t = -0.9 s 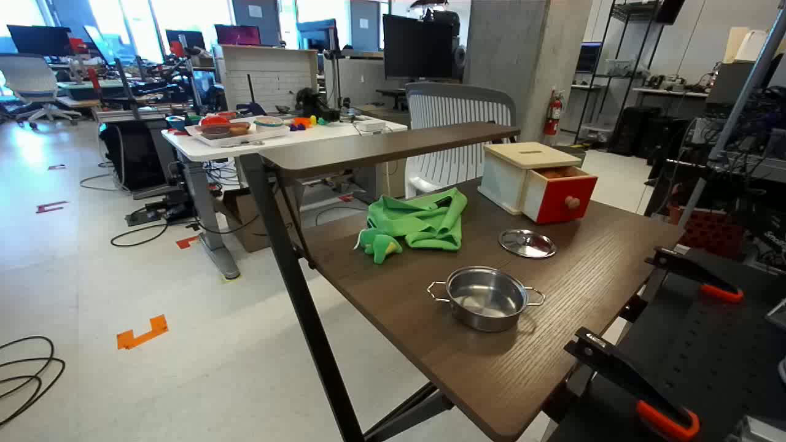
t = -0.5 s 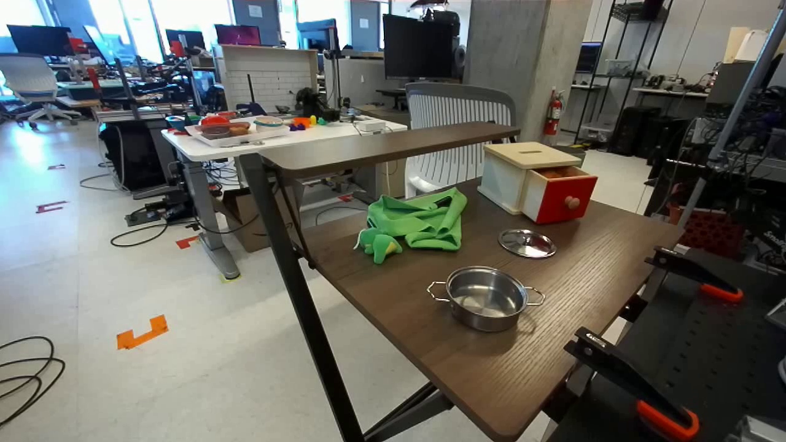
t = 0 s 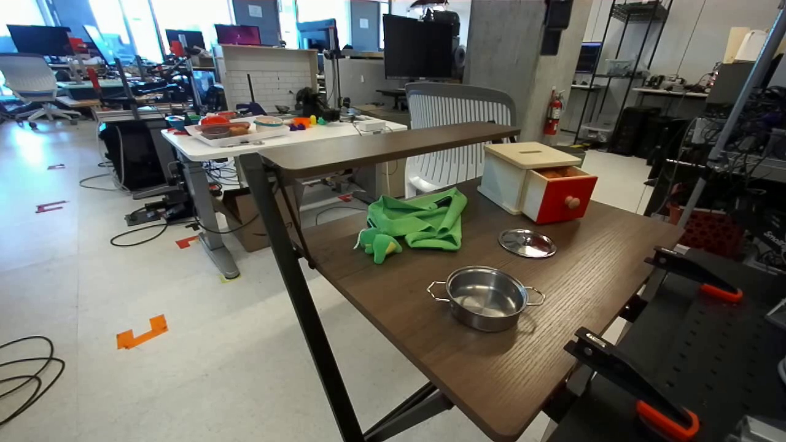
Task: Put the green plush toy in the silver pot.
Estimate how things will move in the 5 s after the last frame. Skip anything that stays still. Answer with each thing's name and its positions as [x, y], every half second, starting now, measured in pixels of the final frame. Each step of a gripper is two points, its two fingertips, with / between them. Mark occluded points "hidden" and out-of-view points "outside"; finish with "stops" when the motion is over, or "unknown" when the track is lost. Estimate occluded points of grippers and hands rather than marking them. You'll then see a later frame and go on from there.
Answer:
gripper: [549, 56]/[557, 33] [508, 123]/[517, 116] [469, 158]/[468, 168] [448, 166]/[445, 181] [448, 171]/[444, 188] [439, 196]/[429, 217] [414, 199]/[399, 223] [393, 208]/[376, 234] [392, 218]/[375, 245] [390, 239]/[378, 260] [384, 243]/[381, 250]

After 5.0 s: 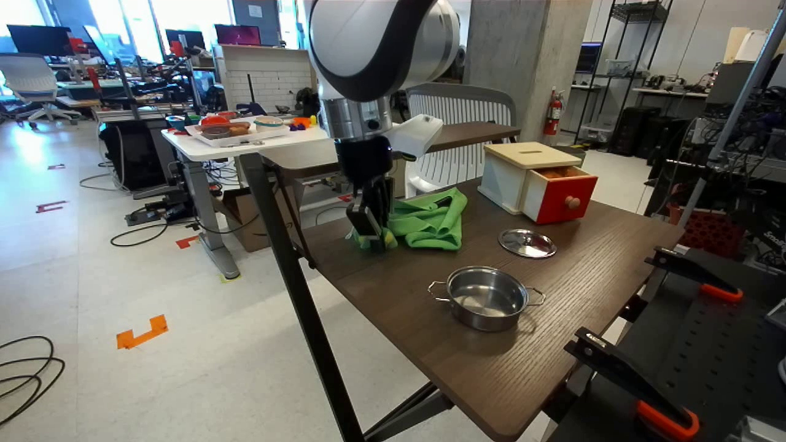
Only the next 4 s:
green plush toy: [373, 239] [368, 212] [430, 217] [508, 226] [525, 228] [516, 232] [485, 239] [481, 250] [496, 262]
gripper: [384, 243]/[381, 250] [380, 217]/[379, 223] [419, 212]/[423, 218] [525, 233]/[532, 239] [555, 230]/[561, 235] [526, 236]/[530, 242] [489, 244]/[494, 249] [492, 257]/[498, 263] [510, 266]/[516, 272]

